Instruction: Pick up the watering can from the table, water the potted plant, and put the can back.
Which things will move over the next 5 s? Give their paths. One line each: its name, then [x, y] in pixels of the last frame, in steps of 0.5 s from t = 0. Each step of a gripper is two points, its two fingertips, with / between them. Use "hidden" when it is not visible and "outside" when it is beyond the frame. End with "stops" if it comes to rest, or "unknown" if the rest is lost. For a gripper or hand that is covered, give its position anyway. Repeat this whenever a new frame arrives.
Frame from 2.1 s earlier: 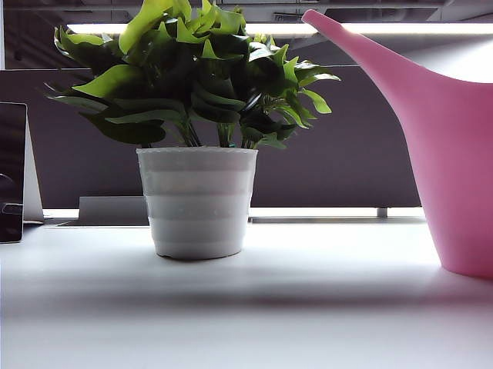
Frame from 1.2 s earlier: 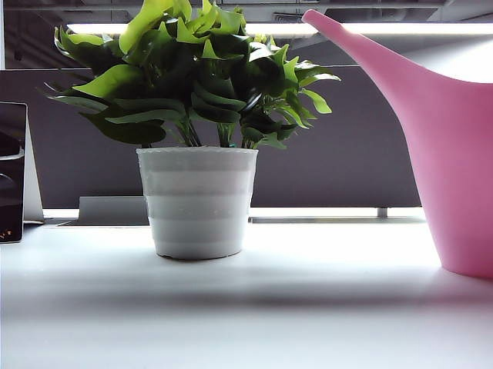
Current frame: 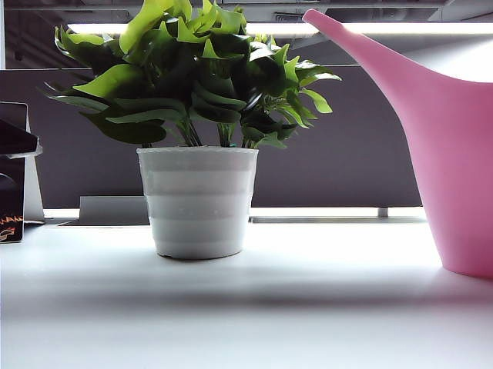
pink watering can: [458, 150] [458, 150] [458, 150] [460, 149] [463, 149] [465, 149] [465, 142] [466, 109] [470, 72] [472, 41] [472, 29]
robot's left gripper: [42, 149]/[42, 149] [42, 149]/[42, 149] [42, 149]/[42, 149] [42, 149]/[42, 149] [42, 149]/[42, 149] [42, 150]/[42, 150] [42, 150]/[42, 150] [28, 152]/[28, 152] outside outside outside

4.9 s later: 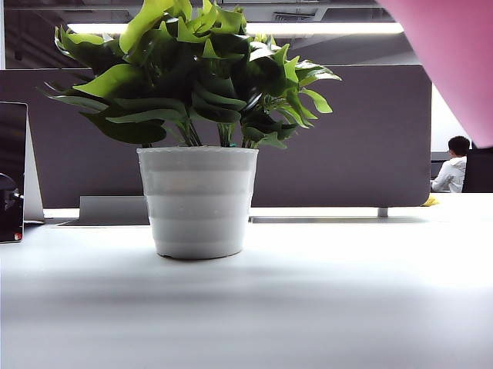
pink watering can: [474, 32] [468, 22] [465, 12] [464, 10] [465, 8] [467, 5] [473, 3] [472, 2] [474, 1] [476, 0] [466, 1]

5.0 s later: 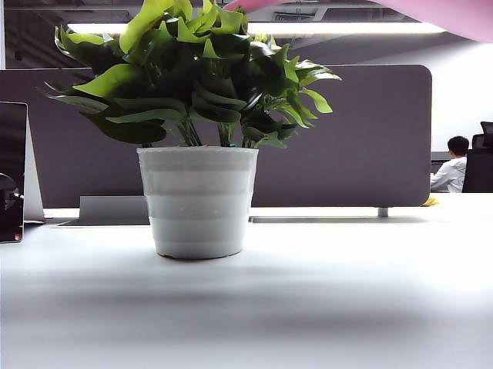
pink watering can: [466, 1] [468, 0] [469, 0] [472, 1] [479, 2] [480, 11] [473, 41] [467, 89] [459, 126] [456, 136] [455, 146]

